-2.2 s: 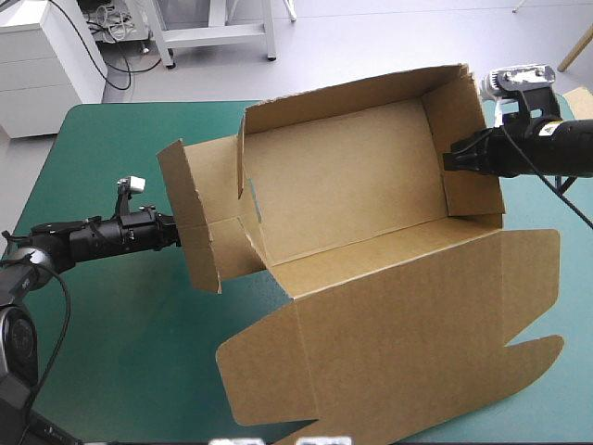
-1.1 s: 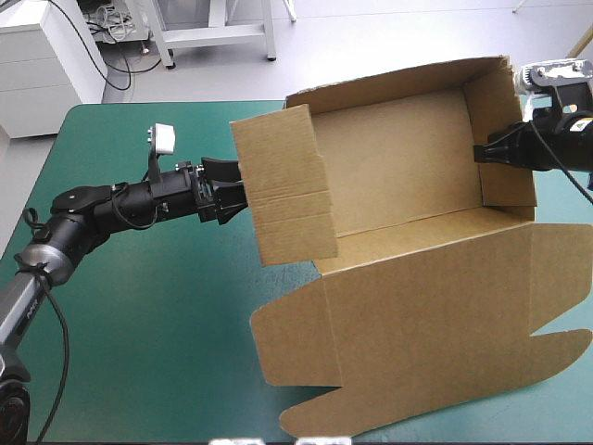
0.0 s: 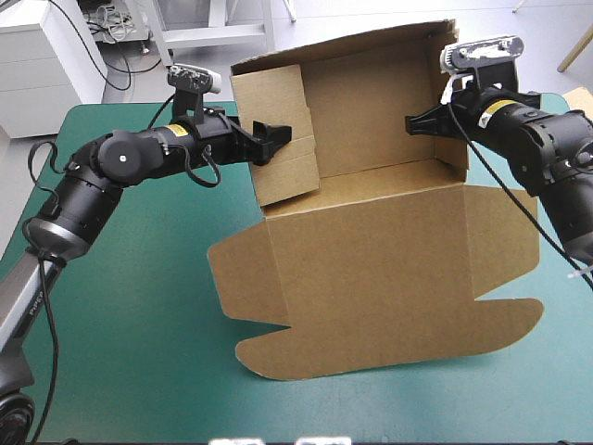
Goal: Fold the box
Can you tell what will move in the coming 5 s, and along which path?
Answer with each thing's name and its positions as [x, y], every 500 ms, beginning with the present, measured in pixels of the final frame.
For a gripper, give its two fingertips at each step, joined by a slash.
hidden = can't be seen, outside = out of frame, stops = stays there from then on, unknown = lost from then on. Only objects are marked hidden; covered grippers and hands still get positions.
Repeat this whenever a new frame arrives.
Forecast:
brown cardboard box: [369, 210] [366, 200] [366, 203] [368, 240] [366, 280] [359, 296] [352, 311] stops
left gripper: [291, 133]/[265, 161] [288, 121]/[266, 136] [289, 121]/[268, 130] [295, 146]/[273, 154] [301, 176]/[279, 184] [303, 194]/[284, 204] [306, 212]/[290, 224] [271, 199]/[257, 191] [235, 186]/[223, 155] [197, 283]/[181, 247] [173, 369]/[154, 333]
right gripper: [406, 124]/[427, 129] [405, 117]/[426, 122] [406, 119]/[427, 124] [404, 144]/[425, 148] [395, 171]/[416, 177] [381, 186]/[401, 197] [367, 200]/[386, 216] [386, 186]/[404, 201] [406, 171]/[422, 185] [395, 177]/[412, 190] [380, 186]/[397, 197]

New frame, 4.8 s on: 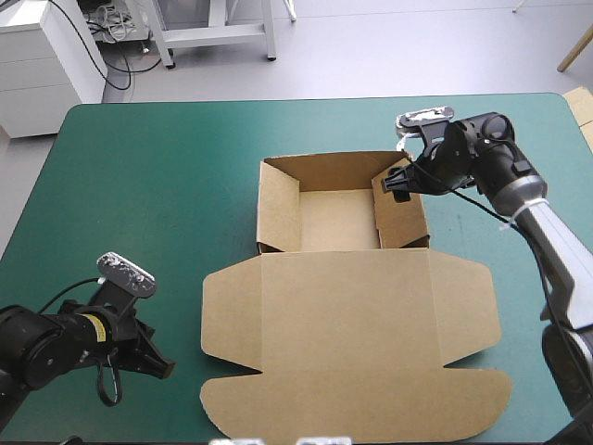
brown cardboard box: [350, 308] [359, 304] [368, 301] [398, 285] [464, 267] [495, 270] [500, 276] stops
left gripper: [171, 369]/[153, 333] [175, 369]/[156, 334] [178, 370]/[160, 334] [180, 371]/[163, 336] [181, 372]/[165, 338] [182, 372]/[165, 338] [182, 372]/[165, 338] [182, 372]/[165, 338] [182, 371]/[166, 337] [182, 373]/[166, 338] [184, 380]/[170, 344]
right gripper: [382, 185]/[398, 198] [377, 186]/[394, 195] [371, 188]/[390, 191] [397, 173]/[416, 175] [498, 154]/[517, 159] [556, 159]/[576, 177] [568, 154]/[579, 175] [567, 131]/[584, 151] [492, 127]/[512, 135] [438, 184]/[458, 185] [424, 267]/[445, 264]

